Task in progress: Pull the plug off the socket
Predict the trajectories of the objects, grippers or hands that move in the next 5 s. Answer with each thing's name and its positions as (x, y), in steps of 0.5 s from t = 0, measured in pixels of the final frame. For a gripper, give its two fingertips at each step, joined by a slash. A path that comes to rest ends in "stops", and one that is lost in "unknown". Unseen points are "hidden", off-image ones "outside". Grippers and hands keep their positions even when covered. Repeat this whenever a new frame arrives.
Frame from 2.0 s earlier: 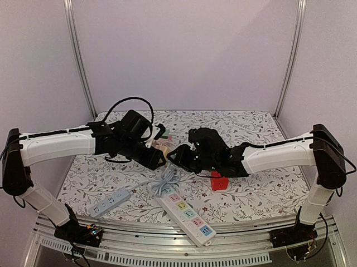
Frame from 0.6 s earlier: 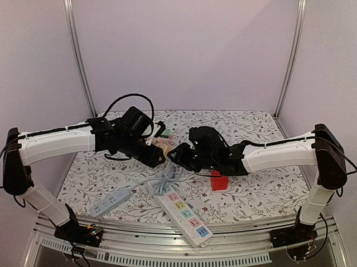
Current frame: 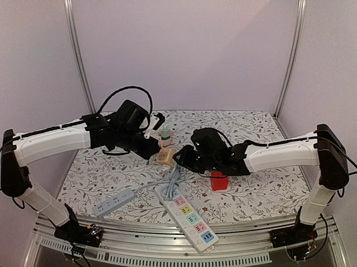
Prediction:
blue-grey bundled cord with plug: (173, 182) (174, 182) (175, 183) (175, 183) (176, 184) (177, 185) (177, 184) (177, 185) stops
robot's left gripper: (157, 149)/(159, 150) (157, 143)/(164, 146) (156, 152)/(169, 152) (158, 156)/(170, 155) (161, 156)/(171, 155) stops

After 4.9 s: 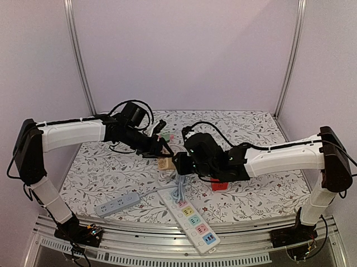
beige cube socket: (166, 163) (164, 161) (162, 161) (161, 161) (160, 161) (158, 161) (158, 161) (159, 161) (159, 161) (159, 159) (160, 158)
robot's left gripper: (163, 156)/(172, 155) (161, 155)/(170, 154) (160, 155)/(169, 154) (160, 155)/(169, 154) (158, 155)/(168, 154) (155, 154)/(165, 154) (155, 154)/(165, 154) (155, 153)/(164, 154) (155, 153)/(164, 155) (155, 151)/(164, 152) (155, 149)/(164, 150)
robot's right gripper: (172, 161)/(179, 160) (165, 154)/(187, 150) (173, 148)/(195, 149) (168, 162)/(182, 163) (166, 160)/(172, 161) (163, 160)/(170, 161) (163, 161)/(170, 160) (163, 161)/(169, 161) (164, 162)/(171, 160) (163, 158)/(169, 157) (164, 157)/(172, 155)

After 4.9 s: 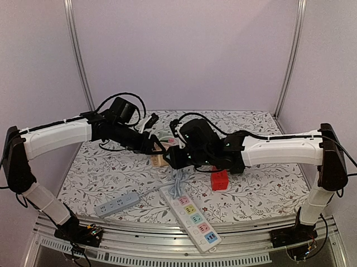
beige cube socket: (160, 159) (159, 156) (160, 157) (165, 167) (171, 160) (172, 157) (171, 156) (171, 157) (169, 154) (168, 150) (168, 150)
blue-grey power strip: (118, 204) (119, 204) (120, 204) (124, 206) (129, 205) (131, 204) (132, 203) (132, 203) (131, 202) (131, 202) (134, 201)
white power strip with coloured sockets: (190, 217) (191, 216) (192, 216) (202, 223) (205, 222) (204, 220) (202, 218) (202, 218) (202, 215) (201, 212) (204, 212)
blue-grey bundled cord with plug: (177, 181) (178, 178) (179, 179) (184, 188) (188, 180) (189, 176) (190, 174) (190, 175) (188, 172) (187, 169) (188, 168)
robot's left gripper: (155, 150)/(164, 151) (155, 148)/(164, 148) (155, 148)/(163, 148) (154, 145)/(160, 144) (157, 142)/(167, 140) (162, 152)/(172, 146) (165, 159)/(175, 153) (167, 161)/(175, 156) (165, 159)/(173, 154) (164, 155)/(172, 151) (163, 156)/(172, 154)
robot's right gripper: (164, 157)/(171, 156) (165, 153)/(171, 152) (163, 154)/(171, 152) (166, 163)/(173, 160) (173, 154)/(180, 153) (178, 148)/(185, 147) (174, 146)/(182, 146) (173, 147)/(180, 146) (170, 145)/(177, 144) (169, 142)/(176, 141) (171, 145)/(178, 144)

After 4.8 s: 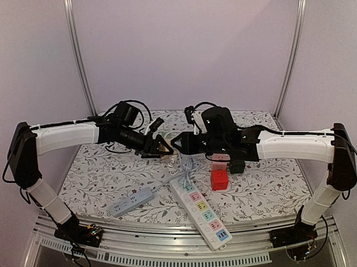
beige cube socket: (168, 150) hidden hidden (191, 155) (191, 154) (190, 153) (187, 151) (185, 150) (186, 150) (185, 149) hidden
blue-grey power strip: (131, 202) (137, 200) (141, 199) (141, 199) (141, 199) (141, 199) (140, 200) (142, 202) (142, 202) (144, 201) (149, 198)
white power strip with coloured sockets: (201, 212) (208, 212) (213, 212) (213, 212) (213, 212) (213, 211) (212, 206) stops
red cube socket: (219, 180) (232, 178) (243, 176) stops
socket with pink and green adapters: (166, 140) (168, 136) (170, 134) (171, 133) (171, 133) (170, 133) (168, 131) (167, 130) (167, 130) (171, 130) (180, 130)
blue-grey bundled cord with plug: (187, 170) (189, 166) (191, 164) (191, 164) (191, 164) (191, 164) (188, 166) (185, 166) (185, 166) (183, 165) (179, 162)
robot's left gripper: (164, 156)/(172, 153) (164, 159)/(172, 156) (165, 156)/(169, 155) (161, 152)/(168, 150) (148, 135)/(160, 135) (149, 137)/(161, 137) (152, 141)/(163, 141) (157, 152)/(167, 151) stops
robot's right gripper: (171, 143)/(177, 143) (171, 150)/(179, 148) (175, 136)/(175, 136) (176, 132)/(189, 132) (188, 147)/(206, 149) (183, 155)/(199, 156) (185, 156)/(192, 156) (183, 157)/(186, 157) (183, 157)/(194, 156) (182, 158)/(191, 156) (185, 156)/(187, 156)

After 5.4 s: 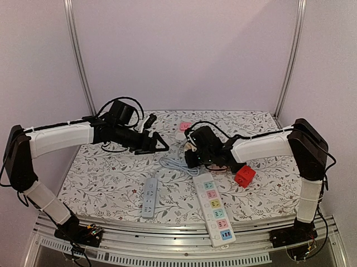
beige cube socket: (191, 149) (176, 153) (171, 154) (172, 154) (171, 156) (170, 157) (170, 157) (171, 157) (172, 155) (169, 159) (169, 159)
blue-grey power strip: (150, 198) (137, 206) (134, 209) stops
blue-grey bundled cord with plug: (179, 166) (162, 174) (158, 176) (159, 175) (158, 178) (158, 178) (158, 178) (158, 178) (157, 177) (155, 179) (155, 179)
robot's left gripper: (155, 151)/(168, 148) (157, 145)/(166, 140) (160, 144)/(166, 139) (161, 148)/(168, 143) (164, 150)/(169, 145) (165, 148)/(168, 145) (166, 148)/(169, 145) (167, 147)/(169, 144) (167, 144)/(170, 142) (165, 148)/(168, 145) (165, 148)/(167, 145)
robot's right gripper: (185, 158)/(187, 158) (169, 164)/(170, 163) (169, 166)/(171, 165) (169, 166)/(170, 164) (167, 167)/(169, 166) (167, 168)/(168, 167) (168, 169)/(169, 167) (170, 167)/(172, 166) (170, 164)/(172, 163) (166, 171)/(167, 170) (168, 170)/(169, 168)

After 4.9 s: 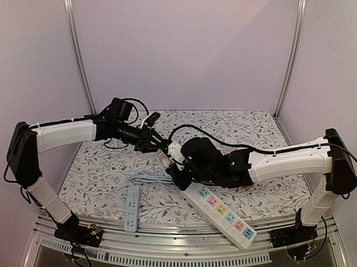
beige cube socket: (168, 160) (170, 153) (169, 155) (168, 156) (170, 151) (170, 147) (169, 149) (167, 153) (169, 150) (170, 150) (170, 152)
robot's left gripper: (165, 148)/(167, 146) (165, 143)/(167, 141) (164, 146)/(166, 143) (163, 147)/(165, 144) (164, 141)/(166, 139) (164, 139)/(166, 137) (163, 139)/(165, 137) (161, 144)/(163, 142) (161, 141)/(164, 139) (163, 140)/(166, 138) (165, 142)/(168, 140)
robot's right gripper: (167, 171)/(168, 170) (169, 164)/(171, 163) (166, 169)/(167, 168) (167, 169)/(168, 167) (169, 162)/(171, 161) (170, 160)/(172, 159) (168, 160)/(170, 159) (162, 168)/(164, 167) (169, 162)/(171, 161) stops

